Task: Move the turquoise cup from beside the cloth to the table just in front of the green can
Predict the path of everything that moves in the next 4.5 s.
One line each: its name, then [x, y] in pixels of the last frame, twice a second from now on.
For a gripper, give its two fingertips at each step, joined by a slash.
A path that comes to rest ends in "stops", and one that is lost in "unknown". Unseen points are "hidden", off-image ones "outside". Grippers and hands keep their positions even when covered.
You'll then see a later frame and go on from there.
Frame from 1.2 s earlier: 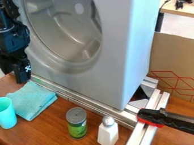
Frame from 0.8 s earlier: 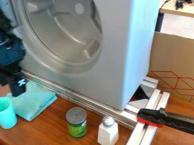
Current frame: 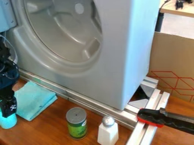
turquoise cup: [6, 113] [6, 113] [5, 114] [11, 115] [23, 116] [34, 117] [48, 134] [56, 144] stops
black robot gripper: [8, 116]/[0, 106] [12, 120]/[0, 110] [9, 125]/[1, 117] [14, 124]/[9, 119] [26, 122]/[22, 117] [39, 121]/[34, 116] outside outside outside outside

